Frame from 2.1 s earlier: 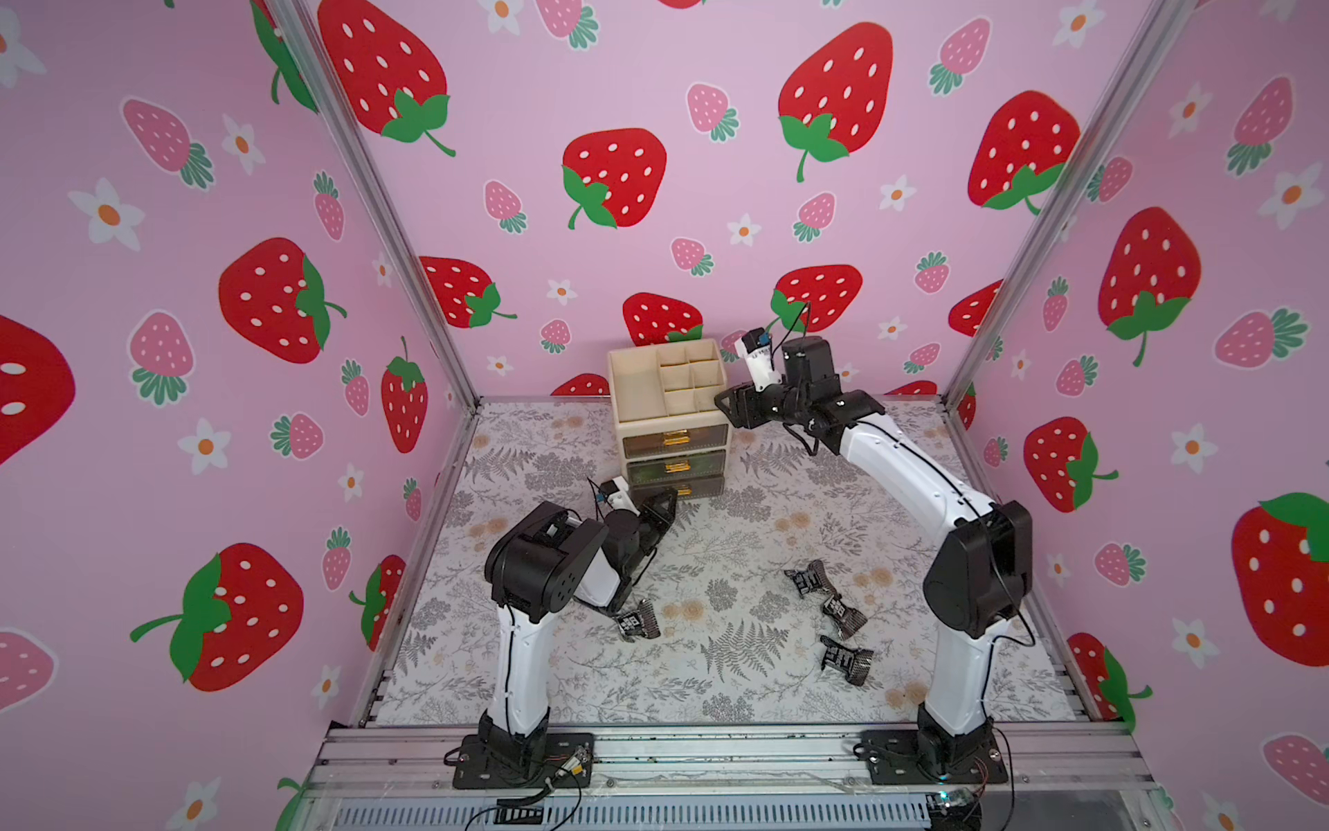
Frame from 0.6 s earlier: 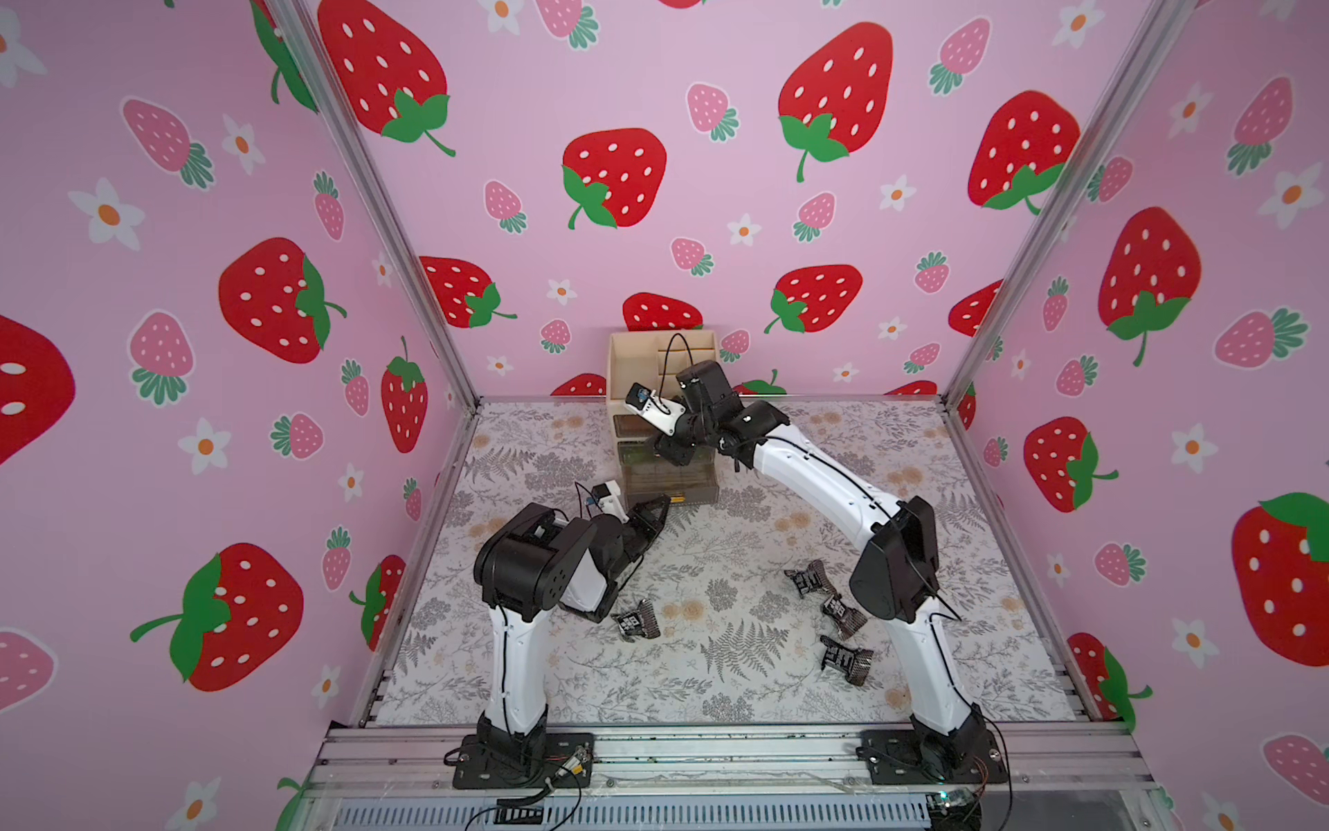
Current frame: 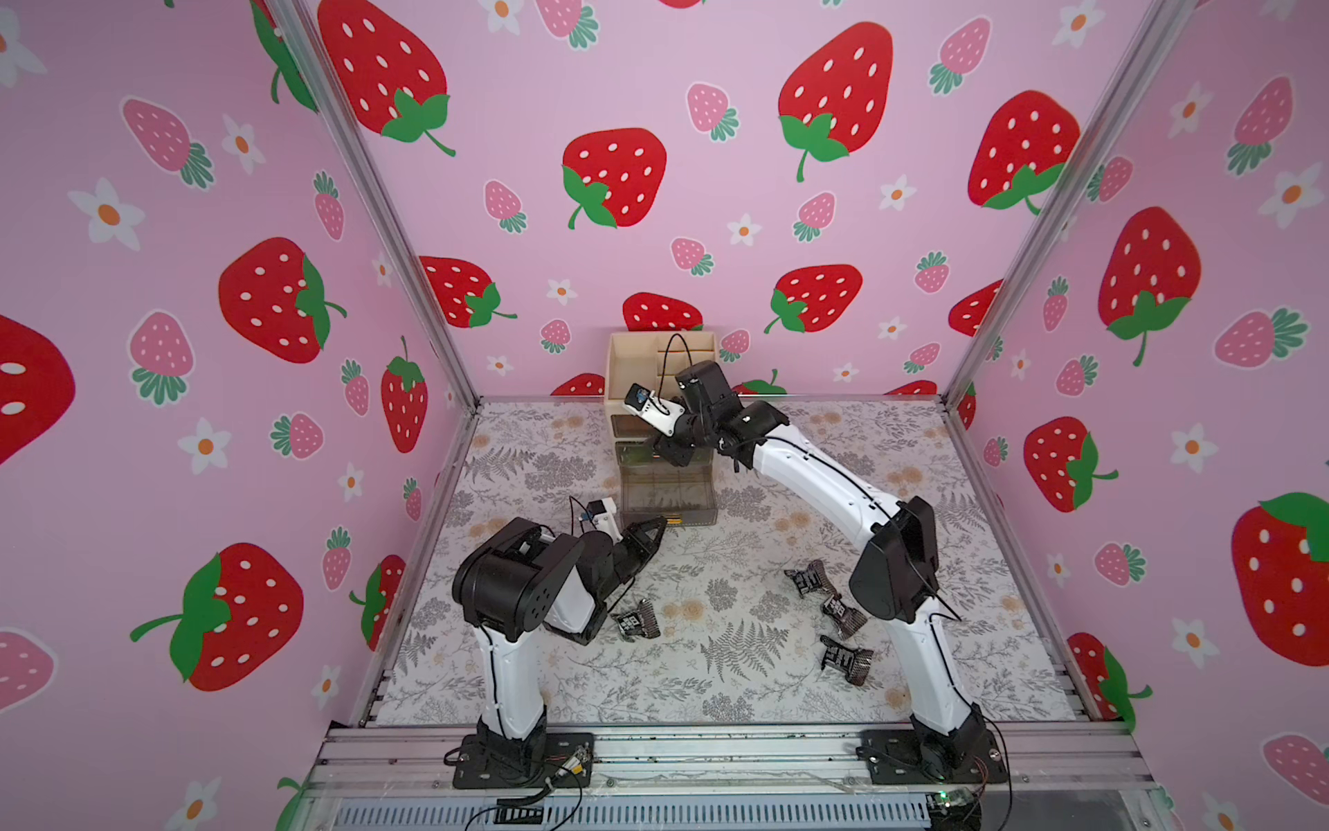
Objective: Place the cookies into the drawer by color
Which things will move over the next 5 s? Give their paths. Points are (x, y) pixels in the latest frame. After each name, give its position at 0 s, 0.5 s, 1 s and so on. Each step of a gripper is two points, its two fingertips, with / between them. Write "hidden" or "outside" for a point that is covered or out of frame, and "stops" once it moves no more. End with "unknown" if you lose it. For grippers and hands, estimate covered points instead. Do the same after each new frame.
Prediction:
black cookie packet: (638, 621) (638, 621) (638, 621) (638, 621) (638, 621) (638, 621) (638, 621) (638, 642) (638, 656) (638, 656) hidden
robot's left gripper: (664, 526)/(666, 523) (664, 547)/(664, 547) (662, 543)/(665, 541) (651, 548)/(660, 543) (621, 581)/(646, 571) (611, 601)/(639, 591) (619, 601)/(651, 598) (635, 618)/(666, 616) (626, 626)/(660, 628) (629, 657)/(644, 658) (645, 669)/(659, 671)
robot's right gripper: (647, 443)/(661, 418) (650, 442)/(664, 417) (657, 451)/(671, 426) (713, 475)/(734, 463) (703, 507)/(723, 502) (700, 513)/(717, 507) (727, 522)/(744, 514) (744, 550)/(761, 543) (751, 559)/(768, 551) stops

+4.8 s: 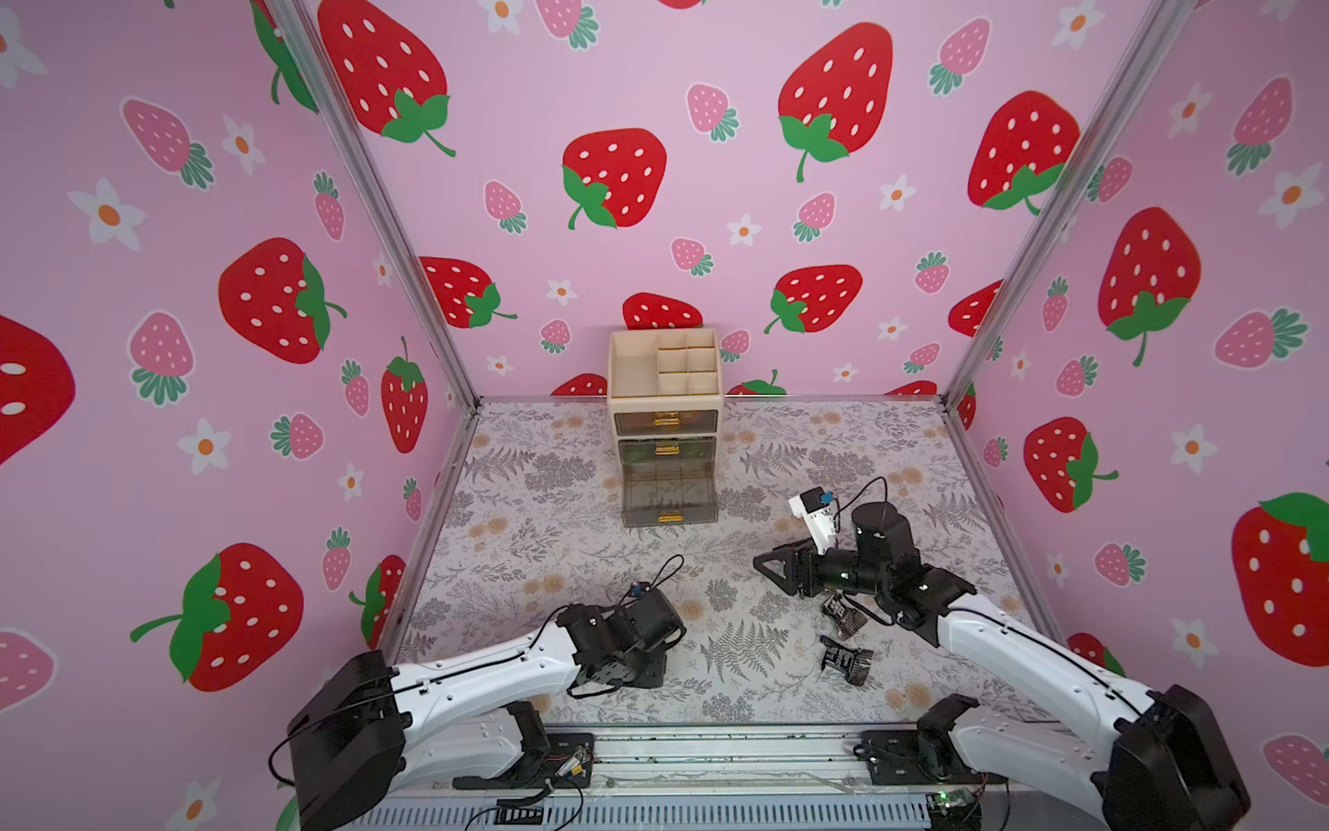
robot's left gripper: (641, 667)/(655, 669) (640, 671)/(658, 673) (634, 676)/(657, 680) (650, 643)/(676, 647) (630, 619)/(665, 623) (615, 636)/(648, 640) (619, 623)/(640, 625) (636, 524)/(656, 522) (643, 478)/(660, 478) stops
robot's right gripper: (754, 565)/(771, 556) (755, 566)/(773, 557) (757, 570)/(775, 560) (758, 569)/(776, 560) (756, 571)/(776, 563) (746, 584)/(769, 577) (745, 583)/(768, 576) (725, 547)/(748, 542) (714, 528)/(739, 523) (719, 530)/(743, 524) (725, 534)/(749, 527)

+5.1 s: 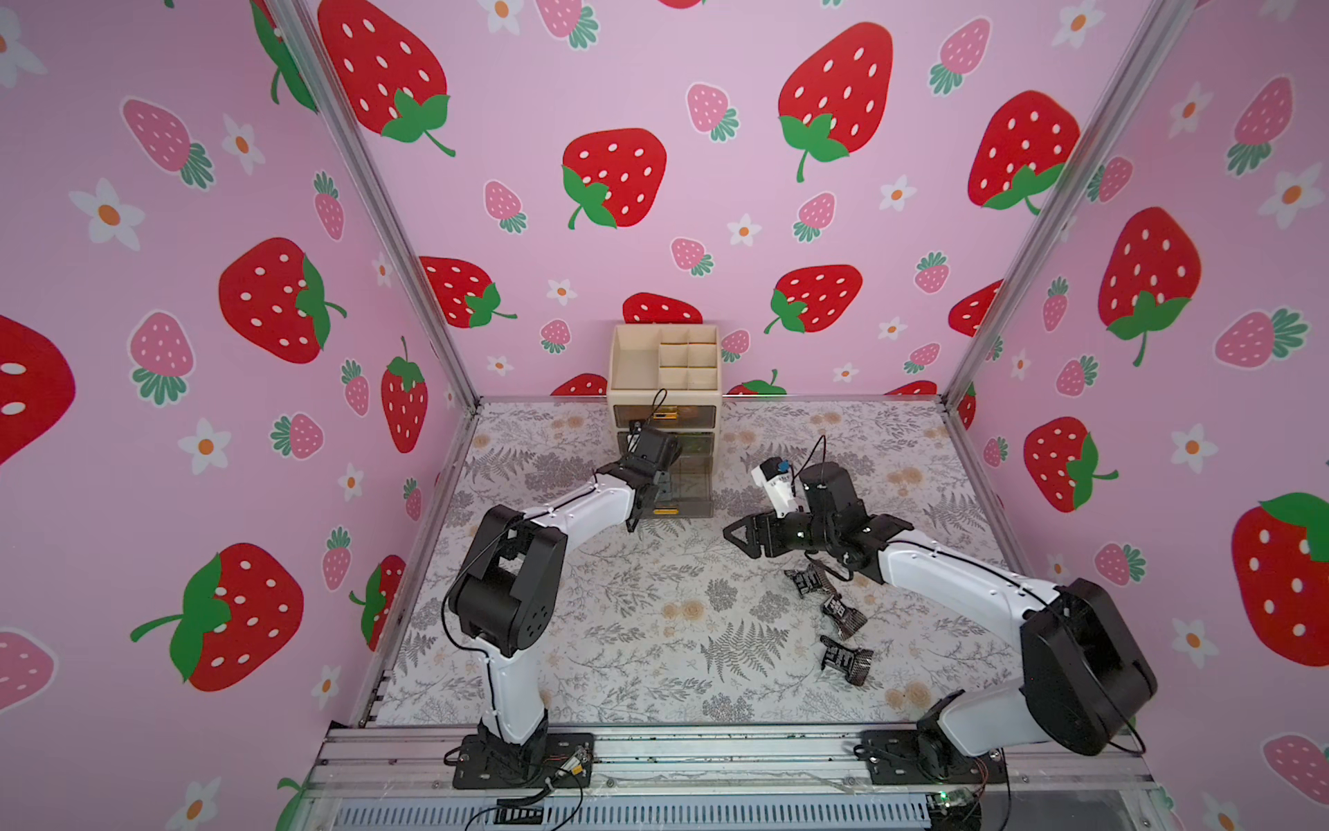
black cookie packet: (808, 580) (808, 580) (808, 580) (808, 580) (808, 580) (808, 580) (807, 577) (800, 563) (793, 549) (790, 547) (765, 519)
robot's left gripper: (637, 481)/(654, 479) (633, 489)/(651, 488) (633, 488)/(653, 486) (632, 486)/(652, 485) (637, 476)/(668, 473) (656, 527)/(692, 524) (662, 542)/(697, 540) (661, 545)/(696, 543) (656, 546)/(692, 544) (653, 545)/(690, 543) (625, 525)/(659, 516)
robot's right gripper: (725, 534)/(749, 527) (726, 540)/(750, 533) (727, 542)/(751, 535) (729, 546)/(753, 539) (767, 560)/(799, 562) (781, 600)/(817, 609) (770, 577)/(806, 587) (776, 561)/(813, 571) (774, 546)/(803, 553) (782, 548)/(804, 552) (785, 541)/(802, 543)

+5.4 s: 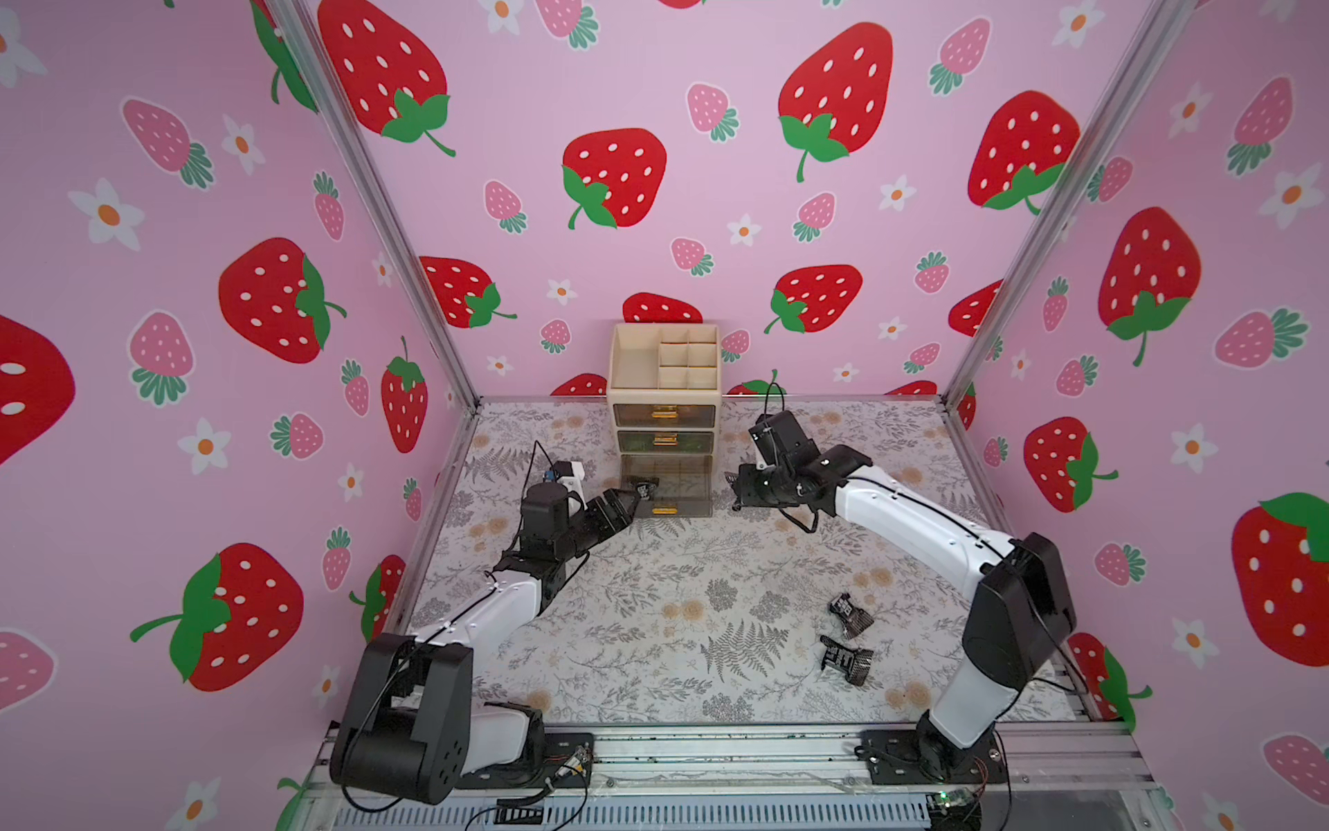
black cookie packet: (743, 494) (707, 488) (686, 484) (687, 484) (689, 487) stops
robot's left gripper: (615, 511)/(639, 496) (610, 509)/(634, 493) (611, 517)/(635, 501) (612, 518)/(636, 502) (612, 517)/(636, 501) (617, 515)/(640, 500) (622, 512)/(647, 498) (623, 511)/(649, 498) (622, 510)/(648, 496) (653, 527)/(685, 523) (722, 591)/(761, 606)
robot's right gripper: (735, 490)/(752, 491) (683, 477)/(699, 477) (679, 482)/(694, 483) (683, 480)/(699, 481) (685, 476)/(701, 475) (688, 497)/(704, 495) (695, 498)/(711, 496) (693, 496)/(713, 493) (688, 497)/(711, 493) (711, 522)/(738, 518) (817, 599)/(851, 607)

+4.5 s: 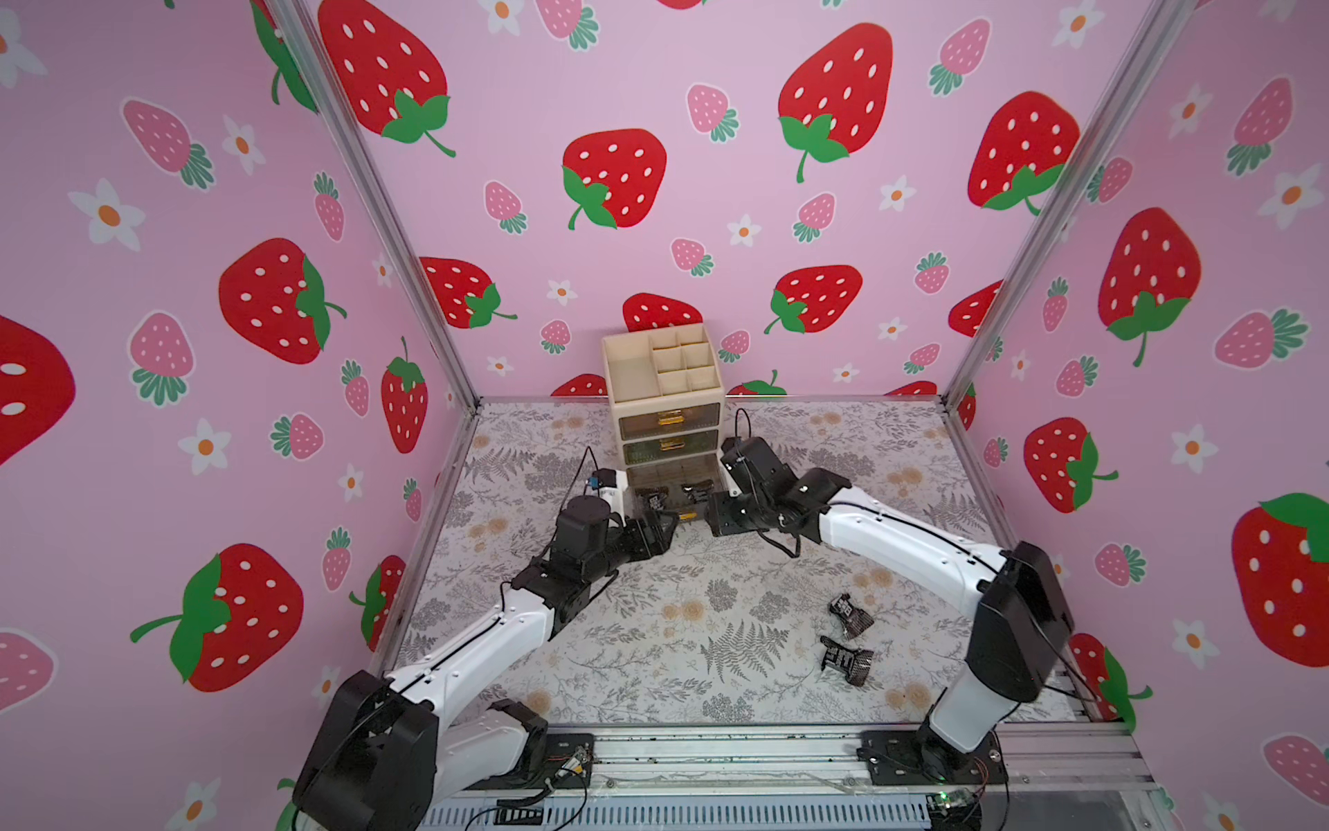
black cookie packet: (849, 615) (849, 615) (849, 615) (849, 615) (842, 609) (829, 601) (771, 517) (730, 502) (691, 493) (678, 495) (673, 499)
robot's left gripper: (645, 522)/(677, 516) (720, 589)/(759, 603) (729, 599)/(768, 614) (726, 591)/(766, 607) (721, 588)/(761, 603) (681, 559)/(722, 564) (633, 526)/(667, 517) (625, 527)/(657, 513) (621, 528)/(652, 513) (615, 528)/(648, 514) (610, 520)/(640, 507)
robot's right gripper: (705, 515)/(732, 511) (814, 598)/(848, 605) (830, 621)/(862, 628) (835, 610)/(867, 615) (830, 605)/(852, 609) (818, 597)/(836, 601) (760, 511)/(776, 513) (696, 496)/(712, 494) (675, 490)/(689, 487) (668, 490)/(683, 485) (669, 499)/(684, 493)

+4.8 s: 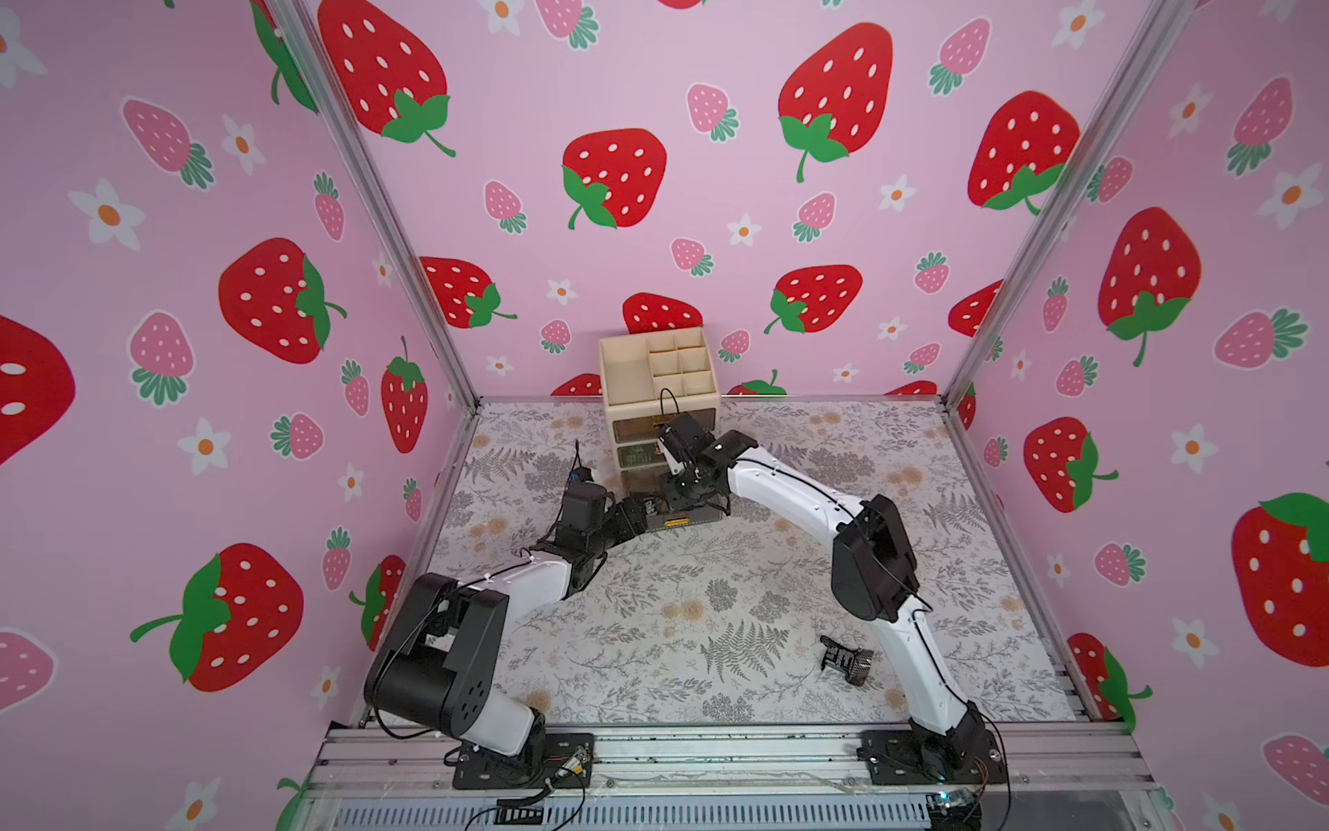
robot's left gripper: (611, 520)/(643, 506) (607, 517)/(634, 505) (609, 515)/(634, 503) (609, 515)/(635, 503) (611, 518)/(637, 505) (611, 518)/(637, 505) (609, 517)/(638, 504) (619, 518)/(648, 506) (682, 539)/(715, 541) (720, 591)/(754, 600) (720, 591)/(755, 600)
robot's right gripper: (667, 502)/(682, 496) (660, 495)/(675, 488) (654, 502)/(668, 495) (651, 504)/(667, 497) (648, 503)/(665, 497) (648, 503)/(670, 496) (657, 503)/(682, 495) (676, 513)/(702, 506) (781, 605)/(811, 605) (809, 685)/(844, 690) (808, 682)/(849, 692)

